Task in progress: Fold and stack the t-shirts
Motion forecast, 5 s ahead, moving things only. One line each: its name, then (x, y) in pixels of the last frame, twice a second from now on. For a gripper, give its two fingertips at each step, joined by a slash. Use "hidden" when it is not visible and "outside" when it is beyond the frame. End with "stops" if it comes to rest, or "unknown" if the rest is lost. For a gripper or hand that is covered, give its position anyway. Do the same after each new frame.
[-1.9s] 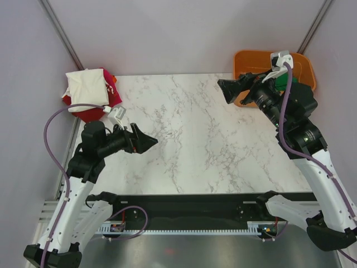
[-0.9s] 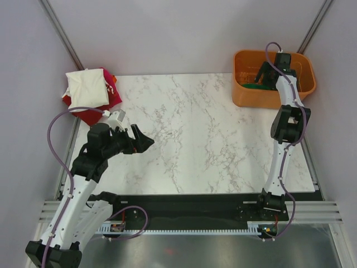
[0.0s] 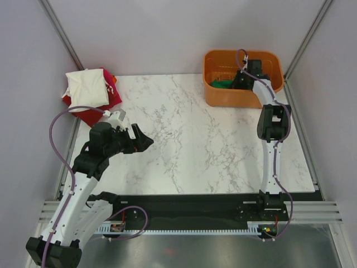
green t-shirt: (237, 84) (230, 55) (225, 57) (229, 121) (229, 122) (229, 122) (230, 127) (231, 128) (231, 128) (227, 128) (198, 127)
orange plastic basket: (243, 78) (235, 79) stops
robot's left gripper: (137, 142)/(152, 140) (136, 141)/(151, 140) (136, 141)/(151, 140) (136, 141)/(151, 140) (136, 141)/(151, 140) (136, 141)/(151, 140) (140, 143)/(155, 143) (134, 145)/(150, 145) (134, 145)/(150, 145) (133, 145)/(149, 144) (122, 143)/(139, 142)
robot's right gripper: (230, 90)/(230, 90) (239, 38)/(239, 38) (237, 33)/(239, 33) (245, 111)/(261, 118) (204, 149)/(219, 148) (204, 150)/(207, 149) (218, 154)/(237, 155) (197, 141)/(216, 137) (208, 136)/(222, 134) (207, 137)/(207, 137) (143, 144)/(159, 135)

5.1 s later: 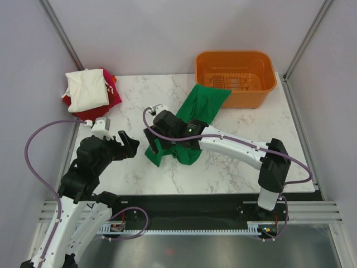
green t-shirt: (191, 126) (189, 126) (189, 126) (188, 125) (179, 125) (144, 149) (142, 160) stops
robot's left gripper: (121, 143)/(138, 141) (133, 148)/(148, 144) (154, 160)/(170, 158) (167, 159)/(167, 159) (123, 118)/(123, 118) (92, 135)/(92, 135) (111, 149)/(111, 149) (121, 146)/(121, 146) stops
robot's right gripper: (152, 147)/(169, 138) (192, 133)/(211, 131) (202, 140)/(220, 138) (204, 140)/(221, 139) (195, 143)/(211, 140) (196, 140)/(213, 137) (168, 125)/(182, 122) (150, 116)/(158, 114) (152, 118)/(159, 116) (157, 117)/(160, 116) (162, 115)/(168, 113)

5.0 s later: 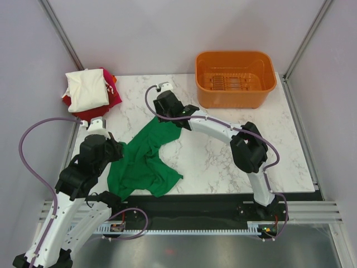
green t-shirt: (143, 161) (143, 161) (143, 161) (143, 161) (151, 163) (170, 165) stops
orange plastic basket: (235, 79) (235, 79) (235, 79) (235, 79) (235, 79) (235, 79) (235, 79) (245, 77) (270, 78) (274, 82) (271, 84)
robot's right gripper: (159, 116)/(168, 113) (144, 138)/(152, 134) (147, 138)/(154, 135) (154, 137)/(156, 136) (173, 139)/(173, 139) (218, 169)/(219, 169) (180, 130)/(200, 128) (177, 87)/(193, 87) (216, 88)/(232, 90) (213, 106)/(228, 107) (208, 127)/(222, 124)

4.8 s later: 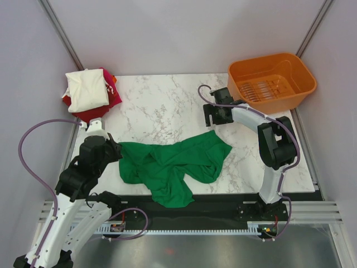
green t-shirt: (172, 165) (172, 165) (172, 165) (172, 164) (160, 147) (167, 161) (188, 159) (185, 137) (182, 131) stops
robot's left gripper: (120, 145)/(120, 145) (120, 145)/(120, 145) (120, 145)/(120, 145) (120, 145)/(120, 145) (100, 117)/(100, 117) (57, 133)/(57, 133) (117, 66)/(117, 66) (129, 73)/(145, 74) (115, 79)/(134, 76) (135, 171)/(153, 164) (144, 193)/(158, 187)
robot's right gripper: (208, 124)/(223, 122) (212, 132)/(222, 131) (209, 132)/(216, 131) (212, 131)/(212, 131) (225, 96)/(225, 96) (278, 128)/(278, 128) (251, 73)/(251, 73) (220, 86)/(239, 86) (219, 86)/(238, 86) (219, 134)/(237, 135) (219, 134)/(237, 134)

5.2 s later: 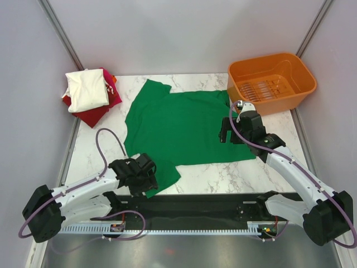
robot's left gripper: (143, 194)/(157, 188) (145, 194)/(152, 191) (141, 181)/(141, 181) (129, 173)/(129, 173) (129, 173)/(129, 173) (128, 173)/(128, 173) (128, 170)/(128, 170) (128, 167)/(128, 167) (130, 168)/(130, 168) (136, 144)/(136, 144) (145, 128)/(145, 128)
robot's right gripper: (220, 135)/(238, 134) (220, 135)/(238, 135) (222, 149)/(240, 153) (229, 160)/(246, 168) (232, 171)/(245, 179) (238, 173)/(241, 175) (237, 167)/(237, 167) (253, 162)/(253, 162) (251, 160)/(251, 160) (242, 140)/(242, 140) (244, 131)/(244, 131)

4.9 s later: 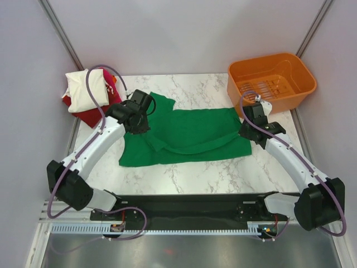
green t-shirt: (183, 133) (183, 132) (183, 131) (183, 131) (183, 132) (182, 132) (182, 133) (182, 133) (182, 134) (182, 143) (182, 155)
robot's left gripper: (142, 131)/(142, 131) (147, 118)/(147, 118) (126, 116)/(143, 114) (122, 157)/(140, 149) (122, 164)/(138, 153) (126, 160)/(128, 159) (127, 158)/(127, 158) (127, 157)/(127, 157) (128, 157)/(128, 157) (128, 162)/(128, 162) (118, 180)/(133, 166)
robot's right gripper: (243, 132)/(243, 132) (241, 132)/(241, 132) (240, 120)/(256, 128) (237, 142)/(253, 150) (234, 149)/(249, 156) (233, 148)/(248, 155) (237, 155)/(247, 160) (239, 157)/(250, 163) (242, 159)/(242, 159) (246, 159)/(246, 159) (245, 146)/(261, 157)

